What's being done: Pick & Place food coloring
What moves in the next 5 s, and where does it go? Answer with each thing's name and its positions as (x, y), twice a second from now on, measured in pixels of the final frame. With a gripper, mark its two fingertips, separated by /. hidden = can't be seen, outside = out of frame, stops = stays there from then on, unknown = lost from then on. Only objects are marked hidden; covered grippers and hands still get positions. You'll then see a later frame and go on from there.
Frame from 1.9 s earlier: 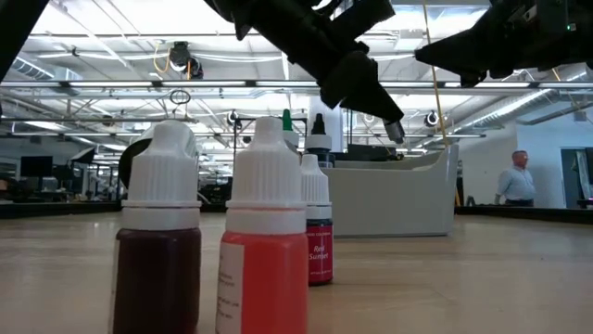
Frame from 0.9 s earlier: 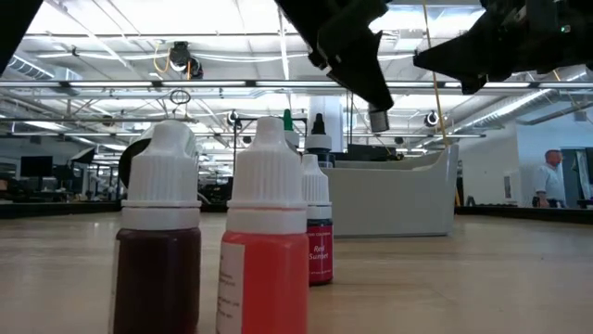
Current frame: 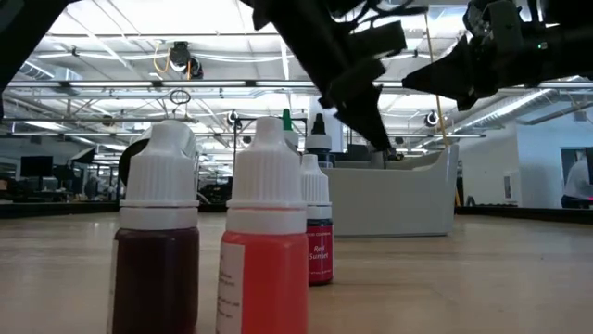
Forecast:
robot's left gripper: (389, 141)/(391, 142) (392, 160)/(394, 163) (400, 159)/(402, 161) (405, 168)/(407, 170) (405, 180)/(407, 183) (403, 178)/(407, 184) (401, 87)/(404, 90) (225, 3)/(223, 1) (154, 102)/(154, 102) (149, 130)/(148, 130) (214, 180)/(214, 180)
robot's right gripper: (402, 81)/(402, 81) (402, 77)/(402, 77) (402, 78)/(402, 78) (402, 77)/(402, 77) (402, 77)/(402, 77) (402, 77)/(402, 77) (402, 78)/(402, 78) (404, 69)/(404, 69) (405, 95)/(405, 95) (428, 139)/(428, 139) (439, 168)/(439, 168)

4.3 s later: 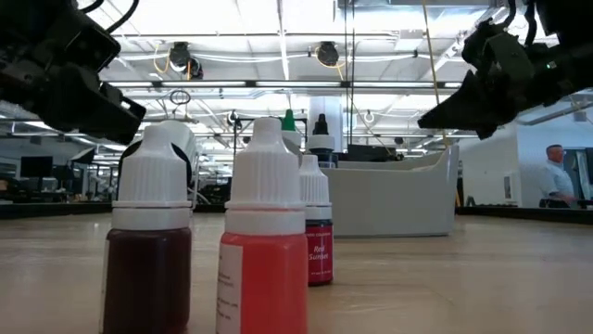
robot's left gripper: (140, 125)/(140, 125) (188, 166)/(188, 166) (242, 186)/(242, 186) (253, 186)/(253, 186) (251, 193)/(251, 193) (219, 201)/(219, 201) (260, 169)/(260, 169) (264, 176)/(264, 176) (235, 199)/(235, 200) (228, 121)/(226, 121) (191, 118)/(191, 119)
robot's right gripper: (417, 119)/(417, 119) (438, 162)/(438, 162) (441, 176)/(441, 176) (428, 169)/(428, 169) (431, 186)/(431, 186) (431, 187)/(431, 187) (419, 175)/(419, 175) (421, 205)/(421, 205) (429, 213)/(429, 213) (467, 216)/(467, 216) (433, 116)/(433, 116)

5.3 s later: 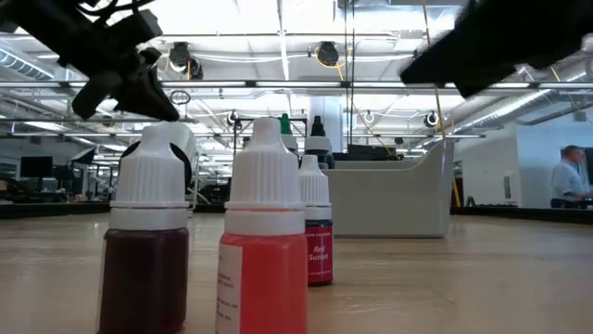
Red Sunset coloring bottle: (310, 223) (310, 223) (310, 223) (308, 222) (306, 222) (302, 222) (301, 221) (302, 206) (334, 113) hidden hidden
robot's right gripper: (389, 75)/(389, 75) outside (281, 32)/(298, 66) (281, 111)/(296, 120) (287, 190)/(299, 186) (271, 172)/(283, 172) (267, 173)/(278, 173) (270, 172)/(275, 172) (329, 55)/(331, 58) (360, 111)/(364, 111) (356, 152)/(360, 152)

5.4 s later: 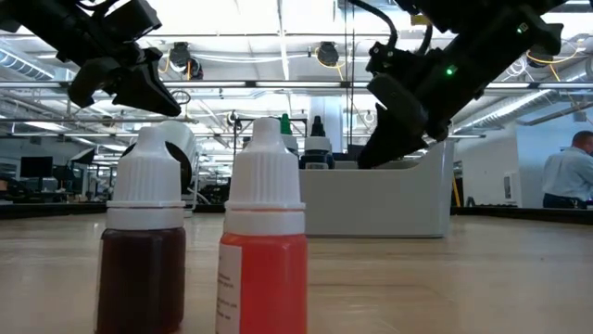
gray plastic caddy: (361, 195) (362, 195) (362, 195) (368, 195) (373, 195) stops
robot's left gripper: (185, 113)/(184, 114) (185, 113)/(184, 114) (185, 113)/(184, 115) (182, 117)/(181, 118) (179, 118)/(177, 119) (179, 119)/(177, 120) (182, 114)/(181, 115) (185, 110)/(183, 111) (198, 89)/(197, 89) (184, 111)/(182, 112) (194, 87)/(191, 87)
robot's right gripper: (358, 156)/(362, 157) (368, 166)/(372, 166) (367, 171)/(371, 172) (366, 168)/(373, 169) (386, 69)/(388, 72) (430, 87)/(430, 87) (453, 77)/(453, 77) (465, 66)/(465, 66) (465, 60)/(465, 60) (464, 65)/(464, 65) (453, 68)/(453, 68)

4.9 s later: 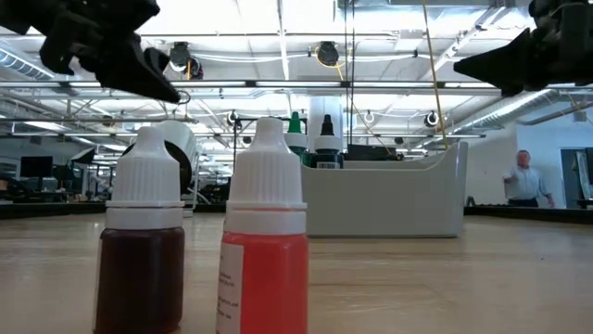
robot's left gripper: (185, 101)/(183, 101) (200, 74)/(199, 73) (180, 112)/(178, 112) (169, 117)/(165, 118) (161, 93)/(156, 94) (161, 96)/(155, 97) (168, 93)/(163, 95) (169, 93)/(164, 94) (185, 93)/(181, 94) (206, 89)/(203, 88) (234, 96)/(233, 95)
robot's right gripper: (456, 71)/(456, 71) (465, 35)/(465, 35) (461, 44)/(461, 44) (447, 63)/(447, 63) (447, 62)/(447, 62) (447, 61)/(447, 61) (447, 61)/(447, 61) (447, 63)/(447, 63) (443, 64)/(443, 64) (451, 50)/(451, 50) (452, 65)/(452, 65)

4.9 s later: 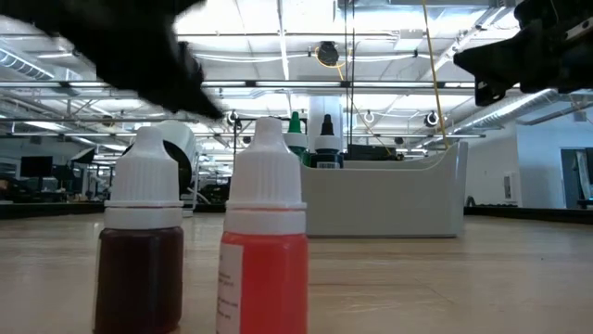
robot's left gripper: (225, 120)/(224, 120) outside (204, 75)/outside (210, 147)/(161, 69) (169, 225)/(105, 226) (202, 204)/(146, 172) (205, 201)/(157, 181) (223, 189)/(175, 179) (211, 191)/(152, 188) (204, 221)/(146, 237) (214, 219)/(167, 235)

